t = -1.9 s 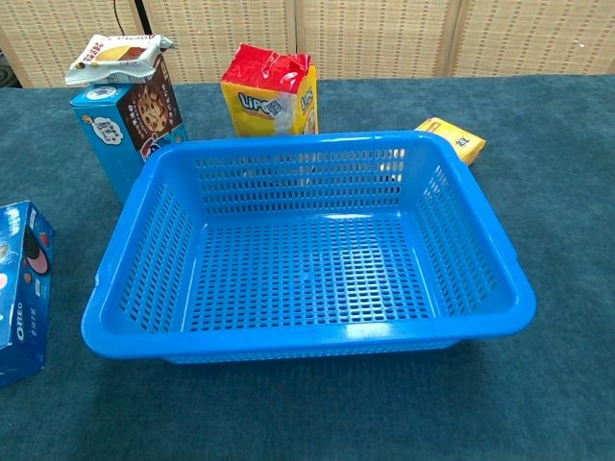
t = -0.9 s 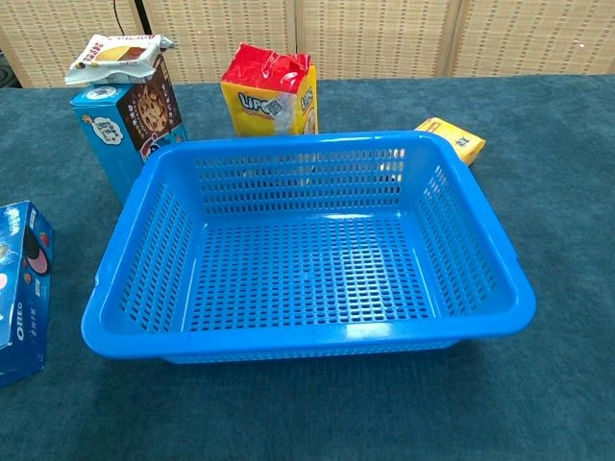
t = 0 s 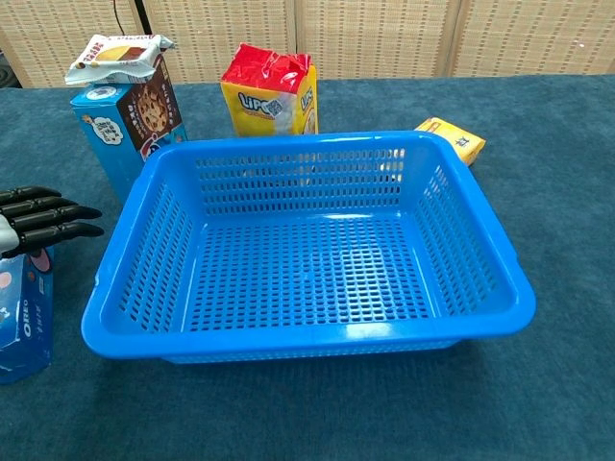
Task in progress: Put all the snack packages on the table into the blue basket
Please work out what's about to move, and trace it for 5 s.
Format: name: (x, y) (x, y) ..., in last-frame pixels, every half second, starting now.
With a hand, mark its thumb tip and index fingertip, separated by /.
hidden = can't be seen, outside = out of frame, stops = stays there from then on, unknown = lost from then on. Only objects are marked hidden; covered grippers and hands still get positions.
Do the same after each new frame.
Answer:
blue Oreo box: (13, 295) (15, 284) (6, 146) (190, 133) (273, 221) (305, 259) stops
small white snack packet: (118, 60) (118, 60) (118, 60) (118, 60) (118, 60) (118, 60) (118, 60) (118, 60) (118, 60) (120, 56) (140, 25)
left robot hand: (0, 293)/(103, 231) (0, 307)/(35, 261) (0, 168)/(6, 108) (183, 168)/(211, 82) (229, 213)/(289, 108) (177, 147)/(246, 47) (101, 70)/(160, 0) (109, 73)/(160, 1) (138, 89)/(186, 16) (150, 75)/(180, 35) (173, 40)/(188, 11)

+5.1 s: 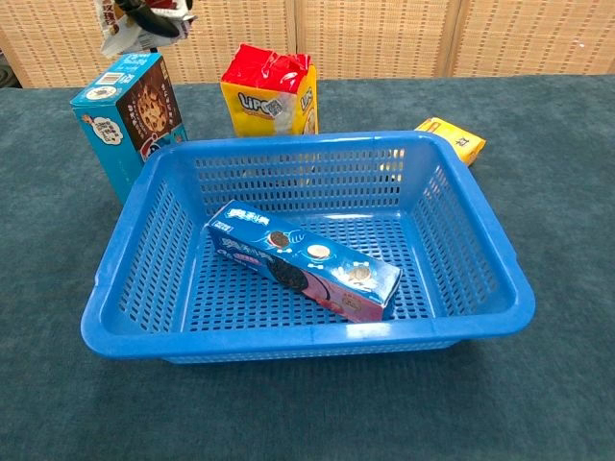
small white snack packet: (144, 18) (248, 86) (371, 208) (378, 233) stops
blue and brown cookie box: (135, 129) (135, 129) (135, 129) (135, 129) (135, 129) (135, 129) (134, 129) (135, 129) (127, 132) (115, 56) (207, 67)
left robot hand: (178, 34)/(190, 6) (265, 105)/(312, 39) (335, 233)/(418, 110) (232, 117)/(283, 0) (116, 96)/(154, 0) (145, 104)/(160, 10) (135, 114)/(128, 39) (156, 102)/(140, 42) (140, 67)/(146, 55) (120, 0)/(144, 0) (220, 0)/(256, 0)

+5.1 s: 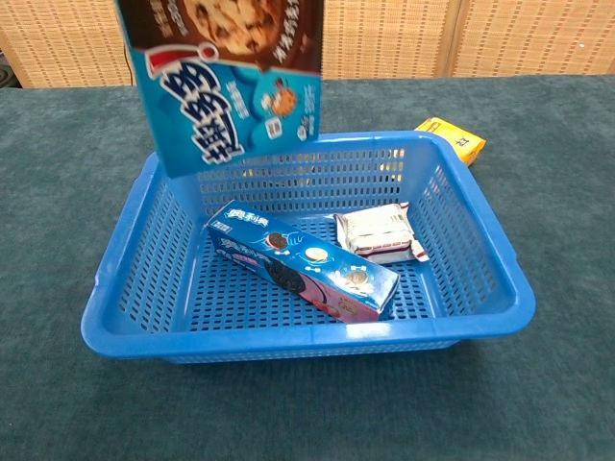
blue Oreo box: (303, 262) (303, 263) (302, 270) (285, 280) (283, 281) (283, 281) (283, 281) (283, 281) (283, 281) (282, 285) (280, 289)
blue and brown cookie box: (226, 69) (329, 150) (359, 172) (359, 192) (358, 193) (358, 193) (358, 193) (358, 193) (358, 193) (350, 198) (341, 204)
yellow and red Lipo bag: (274, 113) (274, 113) (274, 113) (274, 113) (274, 113) (273, 113) (268, 91) (241, 31) (216, 80) (212, 185) (211, 240)
left robot hand: (240, 0)/(279, 0) (342, 81)/(378, 45) (310, 86)/(374, 0) (233, 40)/(288, 0) (242, 84)/(288, 5) (275, 105)/(310, 39) (287, 73)/(308, 46) (249, 13)/(277, 0) (212, 43)/(260, 24) (201, 113)/(274, 46) (145, 123)/(215, 31)

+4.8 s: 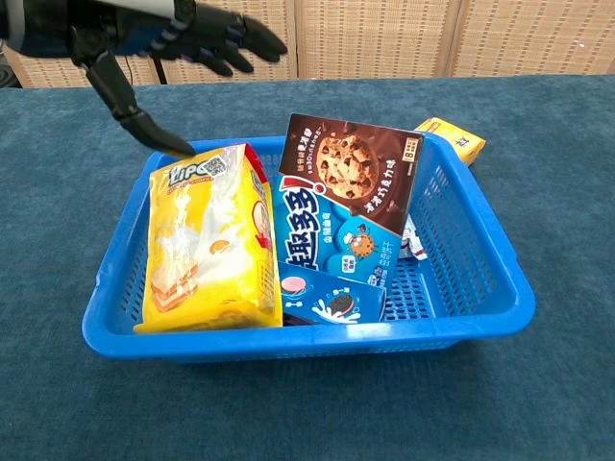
yellow cracker packet: (435, 155) (435, 155) (435, 155) (435, 155) (435, 155) (441, 156) (460, 101) (473, 43) (481, 42) (423, 120) (365, 177)
left robot hand: (194, 154)/(285, 52) (70, 78)/(111, 0) outside outside outside outside outside outside outside outside outside
right robot hand: outside outside (597, 47)/(548, 0) (535, 130)/(468, 62) (478, 163)/(403, 108) (457, 168)/(401, 135) (472, 121)/(427, 80) (494, 72)/(444, 20) (529, 76)/(447, 0) (482, 153)/(373, 83) (410, 206)/(276, 118)

